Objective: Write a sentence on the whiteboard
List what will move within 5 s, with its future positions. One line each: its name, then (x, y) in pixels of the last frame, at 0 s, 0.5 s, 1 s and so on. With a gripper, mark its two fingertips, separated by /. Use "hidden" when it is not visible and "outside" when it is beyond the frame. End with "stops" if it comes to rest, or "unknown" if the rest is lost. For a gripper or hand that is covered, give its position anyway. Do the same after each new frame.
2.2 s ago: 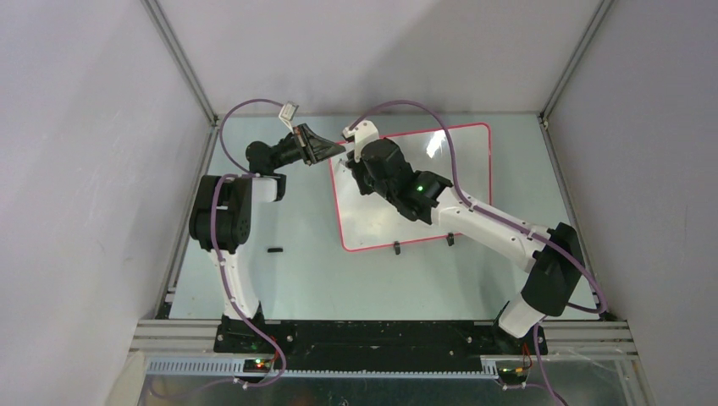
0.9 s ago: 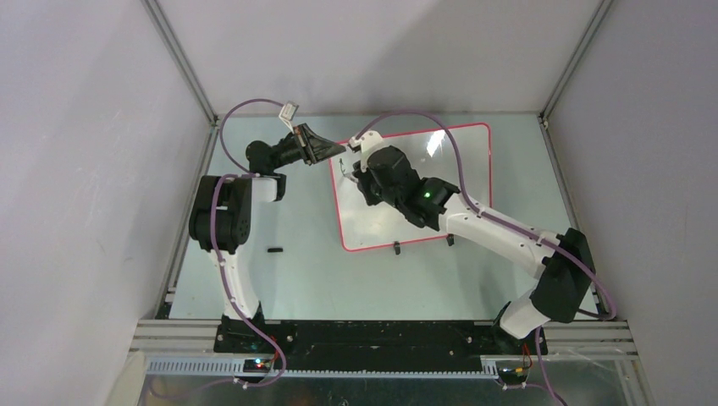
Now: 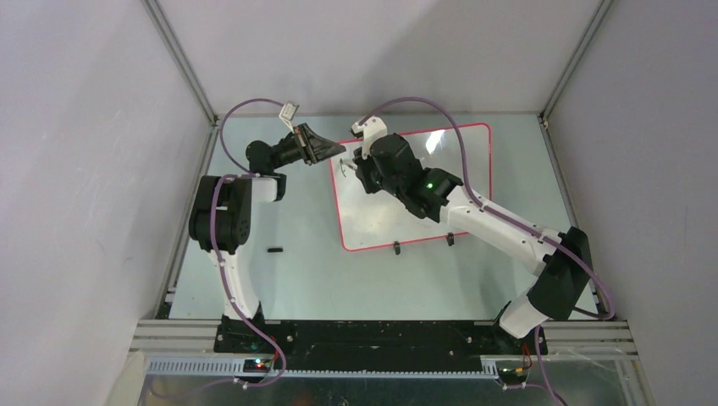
robot's right gripper: (359, 172)/(361, 171) (361, 172)/(363, 171) (360, 168)/(362, 167) (361, 170)/(363, 169) (359, 176)/(362, 175) (359, 179)/(361, 177) (358, 180)/(361, 178) (362, 185)/(365, 184) (365, 186)/(368, 185) (362, 182)/(364, 180) (359, 180)/(361, 179)

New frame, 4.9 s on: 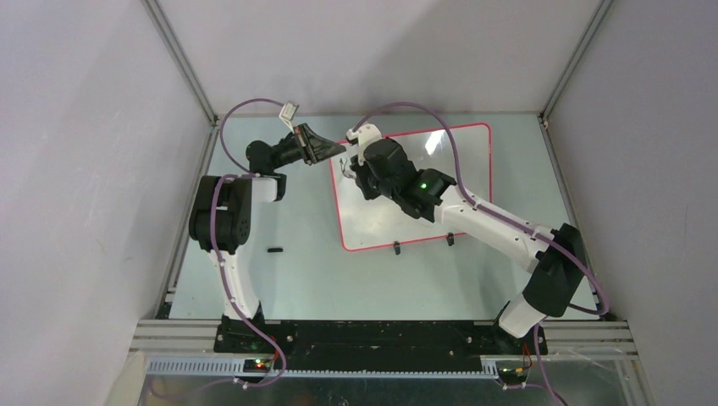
marker pen: (358, 176) (359, 177) (363, 178) (367, 177) (372, 173) (377, 177) (375, 174) (381, 169) (386, 166) (375, 172) (367, 174)
robot's right gripper: (359, 180)/(362, 179) (360, 180)/(362, 179) (367, 182)/(370, 181) (370, 182)/(372, 181) (371, 174)/(373, 173) (377, 177)/(379, 176) (374, 174)/(376, 173) (374, 167)/(376, 167) (385, 165)/(387, 164) (373, 172)/(376, 171) (366, 174)/(368, 173)

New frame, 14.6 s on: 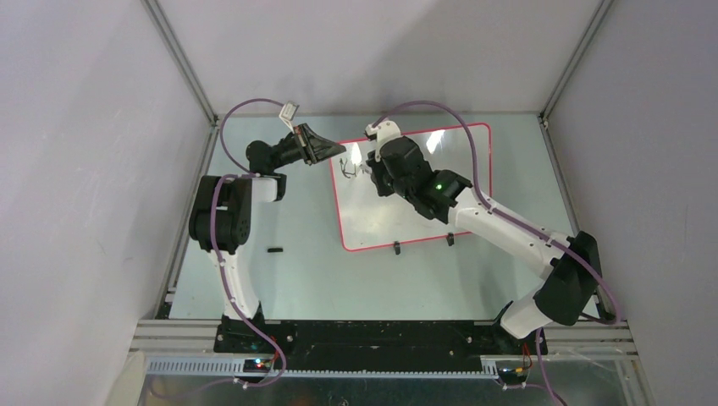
marker pen: (374, 173) (374, 170) (378, 168) (382, 170) (385, 171) (389, 170) (394, 172) (397, 174) (396, 174) (393, 173) (390, 172)
robot's right gripper: (375, 176)/(377, 175) (376, 174)/(378, 173) (380, 171)/(383, 170) (384, 177)/(386, 176) (386, 181)/(388, 180) (389, 171)/(392, 170) (393, 175)/(396, 174) (397, 175)/(400, 175) (396, 177)/(398, 176) stops

